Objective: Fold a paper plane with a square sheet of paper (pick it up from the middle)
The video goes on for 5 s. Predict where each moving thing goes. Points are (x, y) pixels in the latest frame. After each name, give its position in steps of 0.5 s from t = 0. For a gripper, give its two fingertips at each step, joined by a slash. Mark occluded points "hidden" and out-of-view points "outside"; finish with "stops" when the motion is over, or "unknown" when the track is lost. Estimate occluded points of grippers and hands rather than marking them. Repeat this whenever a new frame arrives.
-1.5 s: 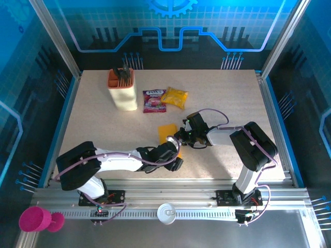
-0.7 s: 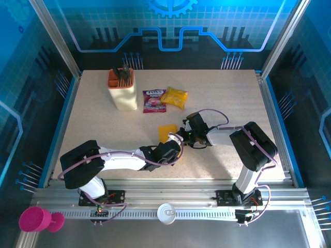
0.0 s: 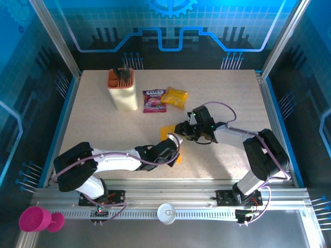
robot's left gripper: (176, 151)/(176, 151) (176, 152)/(176, 152) (174, 151)/(174, 151) (170, 147)/(170, 147) (168, 146)/(168, 146) stops
robot's right gripper: (175, 132)/(179, 135) (172, 129)/(173, 130) (173, 137)/(174, 137) stops

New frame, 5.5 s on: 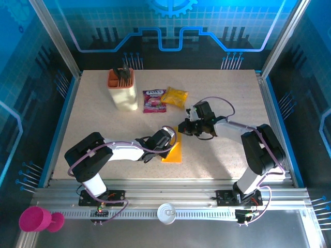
robot's left gripper: (166, 145)/(166, 145) (166, 145)/(166, 145) (166, 145)/(166, 145) (166, 144)/(167, 144) (172, 147)/(172, 147) (172, 152)/(172, 152) (170, 154)/(170, 154) (165, 157)/(165, 157) (157, 162)/(157, 162) (166, 154)/(167, 154) (168, 154)/(168, 154)
robot's right gripper: (178, 131)/(178, 131) (172, 141)/(172, 141) (173, 147)/(174, 147) (174, 147)/(174, 147) (174, 147)/(174, 147) (174, 147)/(174, 147) (174, 147)/(174, 147) (174, 147)/(174, 147) (175, 146)/(175, 146) stops

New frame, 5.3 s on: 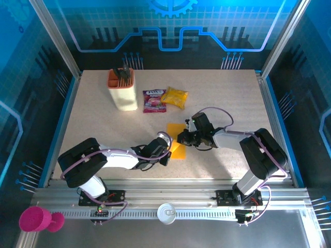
robot's left gripper: (169, 154)/(169, 154) (169, 154)/(169, 154) (169, 154)/(169, 154) (170, 154)/(170, 154) (171, 154)/(171, 154) (171, 155)/(171, 155) (171, 156)/(171, 156) (175, 151)/(175, 151) (173, 152)/(173, 152) (172, 154)/(172, 154) (171, 156)/(171, 156)
robot's right gripper: (177, 141)/(177, 141) (172, 150)/(172, 150) (177, 145)/(177, 145) (181, 141)/(181, 142) (187, 137)/(187, 137) (188, 134)/(188, 134) (177, 142)/(177, 142) stops

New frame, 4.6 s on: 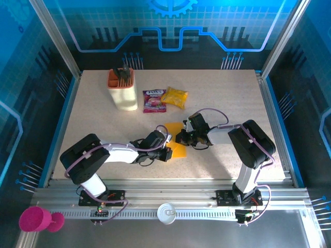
robot's left gripper: (171, 154)/(171, 154) (171, 156)/(171, 156) (169, 159)/(169, 159) (163, 164)/(163, 164) (169, 143)/(169, 143) stops
robot's right gripper: (176, 141)/(176, 142) (176, 142)/(176, 142) (175, 142)/(175, 143) (175, 142)/(175, 142) (175, 142)/(175, 142) (175, 142)/(176, 142) (177, 141)/(179, 142) (185, 150)/(189, 152) (182, 151)/(186, 152) (179, 150)/(184, 151) (183, 148)/(188, 149)

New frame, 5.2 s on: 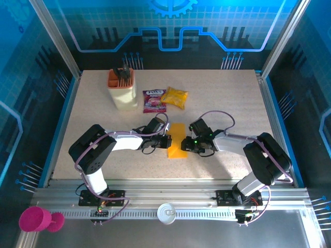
orange folded paper: (176, 141) (176, 141) (176, 141) (177, 140) (177, 139) (177, 139) (179, 137) (186, 129) hidden (189, 144) (189, 144)
robot's left gripper: (170, 143)/(170, 143) (170, 143)/(170, 143) (170, 143)/(170, 143) (171, 143)/(171, 143) (171, 143)/(171, 143) (171, 143)/(171, 143) (171, 143)/(171, 143) (157, 129)/(161, 128) (150, 135)/(155, 133) (149, 133)/(153, 132) (147, 135)/(153, 133)
robot's right gripper: (182, 148)/(187, 149) (176, 151)/(181, 152) (177, 145)/(182, 146) (178, 141)/(183, 142) (179, 140)/(183, 142) (181, 138)/(184, 140) (182, 140)/(182, 140) (193, 123)/(193, 123) (207, 129)/(208, 129) (179, 143)/(186, 141) (191, 133)/(195, 134)

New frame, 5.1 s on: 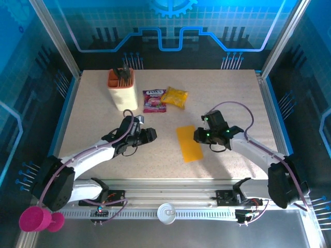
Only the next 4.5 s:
orange folded paper: (189, 144) (185, 143) (181, 143) stops
robot's left gripper: (148, 136)/(155, 134) (159, 132)/(170, 130) (162, 132)/(174, 129) (163, 132)/(176, 129) (164, 136)/(174, 132) (165, 140)/(175, 136) (167, 143)/(177, 139) stops
robot's right gripper: (195, 137)/(196, 137) (196, 147)/(196, 147) (193, 150)/(193, 150) (185, 148)/(185, 148) (185, 142)/(185, 142) (186, 146)/(186, 146) stops

